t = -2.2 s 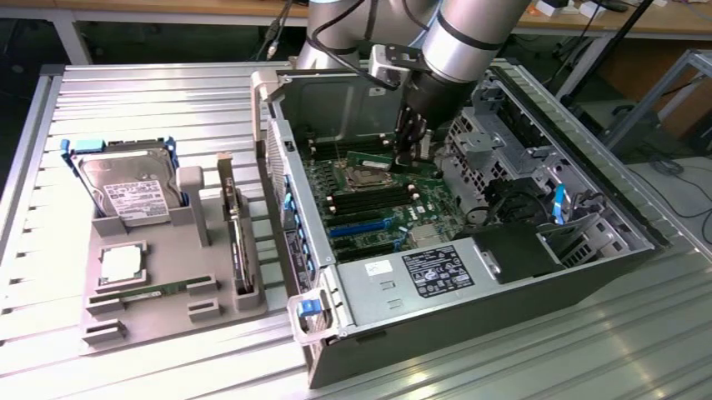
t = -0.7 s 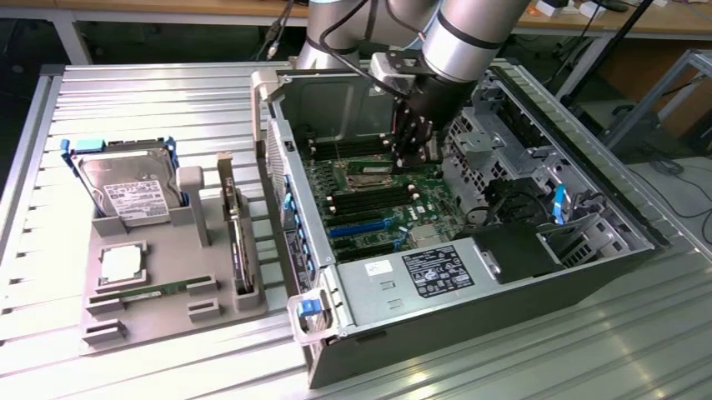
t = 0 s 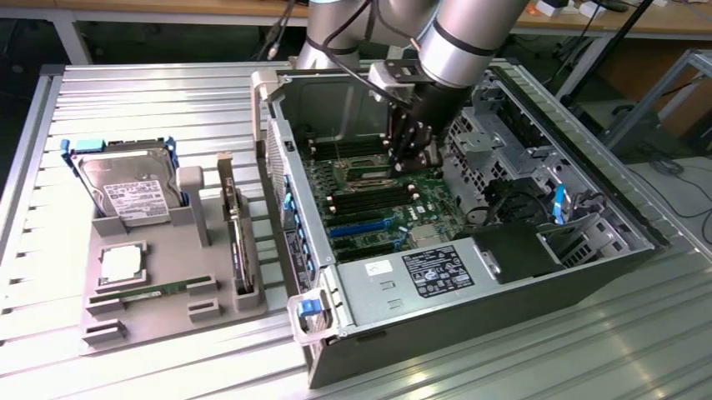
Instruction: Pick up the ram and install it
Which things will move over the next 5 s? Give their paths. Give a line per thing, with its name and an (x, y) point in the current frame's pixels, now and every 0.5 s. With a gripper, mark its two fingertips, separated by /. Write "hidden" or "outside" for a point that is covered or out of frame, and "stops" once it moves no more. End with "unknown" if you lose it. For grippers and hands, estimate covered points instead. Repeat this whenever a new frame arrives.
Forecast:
green RAM stick: (389, 170) (388, 170) (386, 172) (384, 176) (382, 181) (380, 186) (378, 190) (377, 194) stops
gripper: (391, 172)/(392, 174) (386, 172)/(387, 174) (392, 171)/(394, 174) (385, 174)/(386, 176) (380, 177)/(381, 180) (382, 184)/(383, 187) (383, 190)/(384, 192) (381, 193)/(383, 195) stops

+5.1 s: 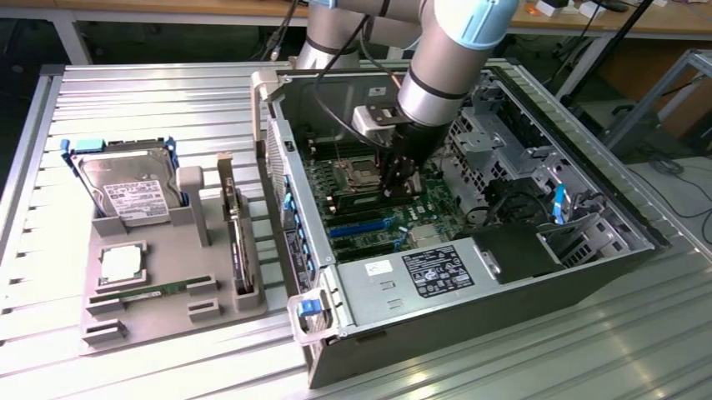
gripper: (381, 196)/(382, 199) (381, 198)/(382, 200) (381, 198)/(382, 200) (382, 185)/(387, 195) (390, 172)/(390, 172) (390, 170)/(390, 170) (390, 170)/(390, 170) (396, 170)/(396, 170) (405, 172)/(406, 172) (410, 180)/(410, 180) (410, 187)/(410, 187)

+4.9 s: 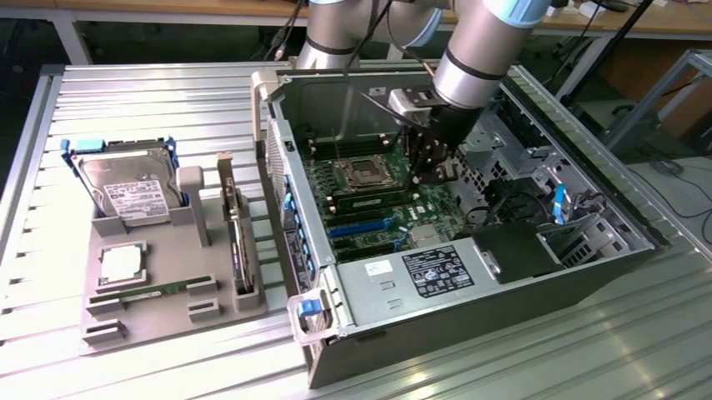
gripper: (410, 185)/(410, 186) (409, 190)/(409, 190) (402, 188)/(402, 189) (379, 192)/(379, 193) (363, 194)/(363, 194) (349, 195)/(349, 195) (347, 201)/(348, 201) (359, 193)/(359, 193) (391, 188)/(391, 189) (413, 182)/(413, 183) (422, 160)/(422, 161)

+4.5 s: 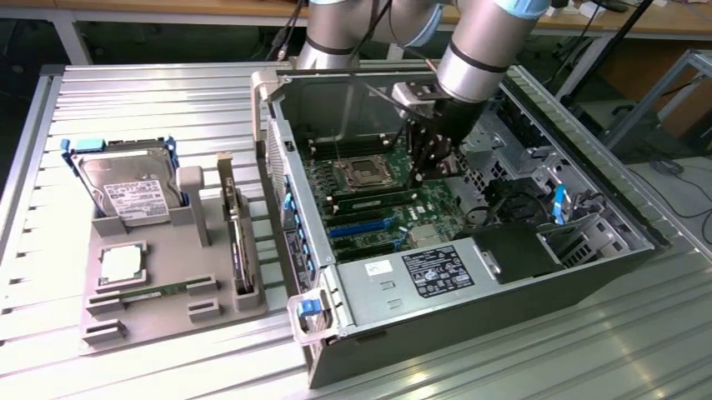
gripper: (413, 182)/(413, 183) (422, 160)/(422, 161) (424, 151)/(424, 151) stops

